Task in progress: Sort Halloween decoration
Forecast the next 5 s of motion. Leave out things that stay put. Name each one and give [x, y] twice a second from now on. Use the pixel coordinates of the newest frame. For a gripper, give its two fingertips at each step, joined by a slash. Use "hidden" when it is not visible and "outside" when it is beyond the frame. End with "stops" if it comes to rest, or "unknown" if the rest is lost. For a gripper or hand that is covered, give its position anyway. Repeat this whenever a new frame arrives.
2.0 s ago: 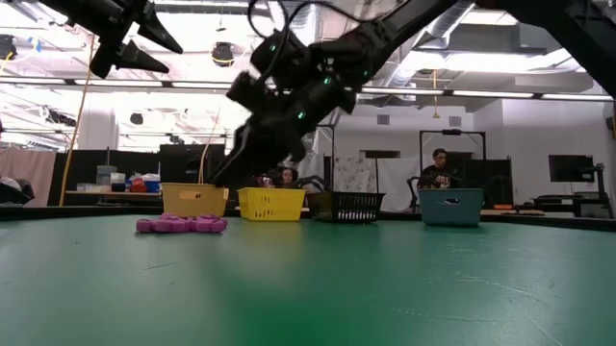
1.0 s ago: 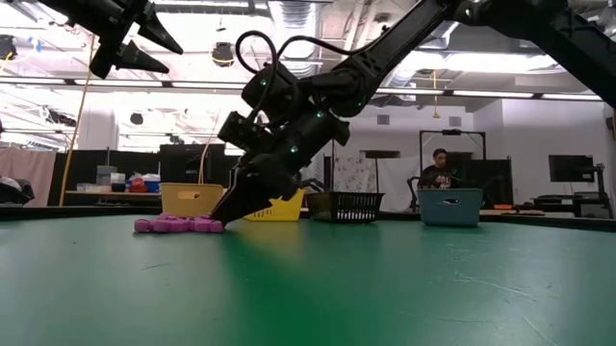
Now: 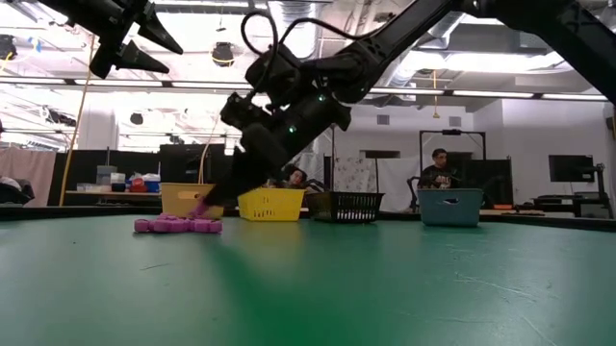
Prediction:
small purple Halloween decoration: [199, 208] [198, 172] [203, 137] [253, 152] [275, 169] [274, 187] [272, 194] [271, 194] [271, 208] stops
robot's right gripper: [210, 202]/[210, 203] [206, 174]/[206, 174] [207, 138]/[208, 139] [256, 136]/[257, 136] [279, 174]/[280, 174] [278, 183]/[279, 183] [277, 192]/[278, 192] [277, 192]/[279, 192] [275, 192]/[281, 193] [234, 139]/[240, 143] [197, 137]/[199, 142]

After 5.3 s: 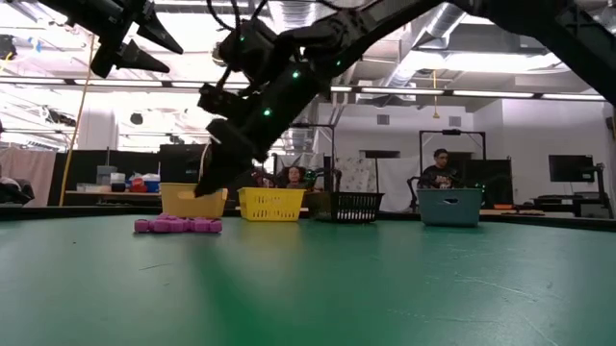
small purple Halloween decoration: [190, 223] [190, 223] [190, 223] [191, 222] [197, 218] stops
robot's right gripper: [197, 187]/[205, 186] [196, 188]/[210, 190] [197, 184]/[213, 183] [204, 223]/[222, 221] [217, 215]/[233, 211] [217, 132]/[228, 132] [326, 88]/[330, 93] [273, 161]/[280, 165] [219, 192]/[231, 194] [216, 210]/[239, 210] [212, 208]/[235, 210]

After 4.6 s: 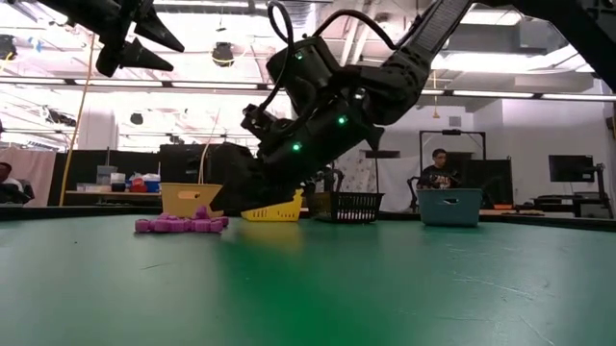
small purple Halloween decoration: [218, 223] [218, 223] [218, 223] hidden hidden hidden hidden hidden [263, 212] stops
robot's right gripper: [216, 209]/[239, 209] [214, 218]/[237, 218] [220, 230]/[240, 228] [227, 229]/[234, 229] [199, 197]/[204, 198] [199, 144]/[203, 144] [251, 137]/[253, 138] [267, 167]/[270, 167] [271, 172]/[278, 173] [252, 152]/[262, 158] [214, 113]/[226, 124]

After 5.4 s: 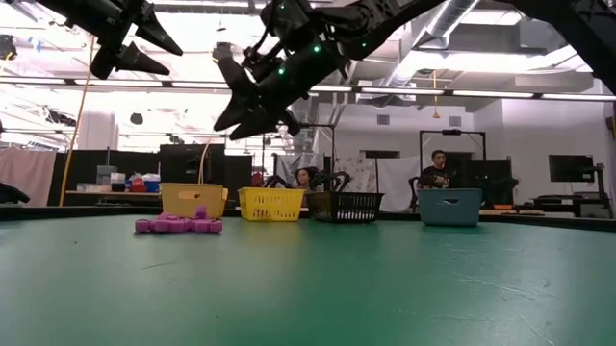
robot's left gripper: [171, 72]/[183, 54] [171, 72]/[183, 54] [162, 85]/[175, 69] [156, 92]/[171, 76] [190, 30]/[193, 4] [192, 18]/outside [192, 36]/[198, 9] [205, 64]/[214, 39] [203, 35]/[207, 9] [176, 27]/outside [175, 50]/[180, 23]
robot's right gripper: [218, 127]/[231, 135] [203, 139]/[217, 146] [184, 81]/[195, 88] [255, 38]/[255, 46] [326, 38]/[323, 51] [339, 36]/[337, 42] [314, 55]/[314, 62] [314, 54]/[315, 67] [282, 88]/[283, 101] [231, 75]/[226, 98] [228, 132]/[230, 146]

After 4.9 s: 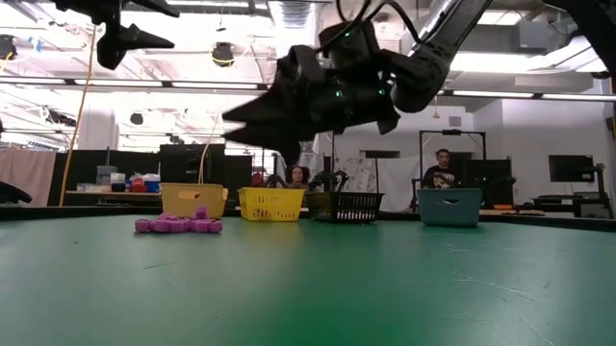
small purple Halloween decoration: [200, 216] [200, 216] [200, 216] [200, 216] [200, 216] [199, 216] [197, 217] [195, 217] [193, 218] [193, 218] [187, 219]
robot's left gripper: [176, 45]/[181, 18] [169, 43]/[172, 17] [155, 64]/[156, 38] [153, 62]/[154, 37] [151, 72]/[154, 48] [151, 74]/[154, 51] [150, 77]/[154, 55] [148, 82]/[153, 60] stops
robot's right gripper: [226, 112]/[227, 130] [228, 140]/[231, 146] [211, 162]/[214, 167] [199, 186]/[202, 187] [198, 211]/[201, 208] [206, 221]/[209, 218] [197, 202]/[200, 200] [202, 207]/[206, 205] [202, 197]/[208, 197] [194, 189]/[200, 190] [168, 220]/[174, 221]

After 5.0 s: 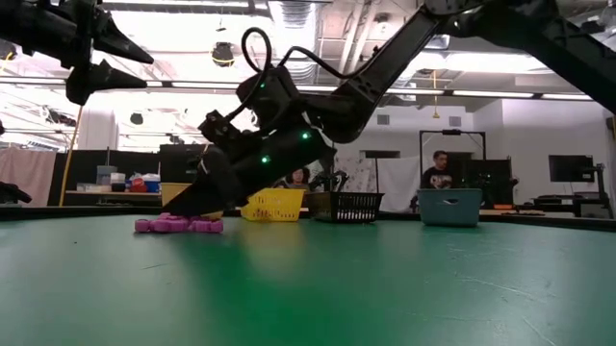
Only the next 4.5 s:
small purple Halloween decoration: [187, 219] [186, 216] [186, 212] hidden hidden [270, 183] [269, 188] [269, 210] stops
robot's right gripper: [168, 220]/[174, 221] [186, 226]/[191, 226] [188, 212]/[189, 213] [202, 154]/[204, 155] [243, 155]/[244, 156] [271, 179]/[272, 180] [265, 176]/[267, 178] [255, 167]/[260, 172] [207, 129]/[207, 134] [204, 165]/[201, 165]

